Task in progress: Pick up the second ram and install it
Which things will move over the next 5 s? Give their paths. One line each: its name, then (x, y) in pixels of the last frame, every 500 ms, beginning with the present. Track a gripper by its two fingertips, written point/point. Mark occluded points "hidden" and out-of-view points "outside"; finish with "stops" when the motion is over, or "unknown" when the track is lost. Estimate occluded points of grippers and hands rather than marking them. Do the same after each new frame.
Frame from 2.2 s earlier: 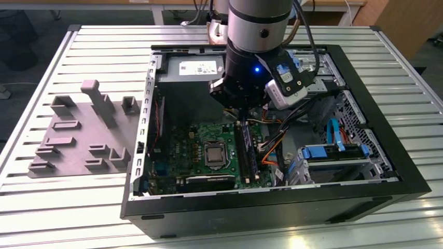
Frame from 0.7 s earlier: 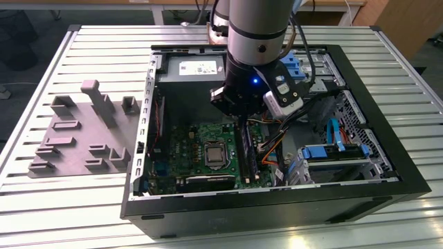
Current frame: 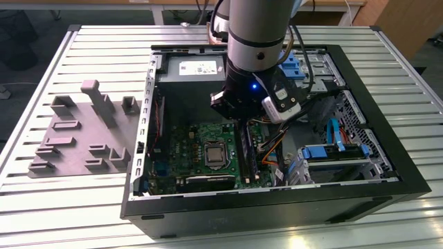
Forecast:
black RAM stick: (242, 131) (242, 132) (243, 133) (243, 134) (243, 136) (243, 137) (243, 138) stops
gripper: (244, 130)/(243, 130) (244, 132)/(242, 132) (244, 132)/(243, 132) (246, 132)/(244, 132) (246, 135)/(244, 136) (246, 136)/(244, 136) (246, 138)/(244, 138) stops

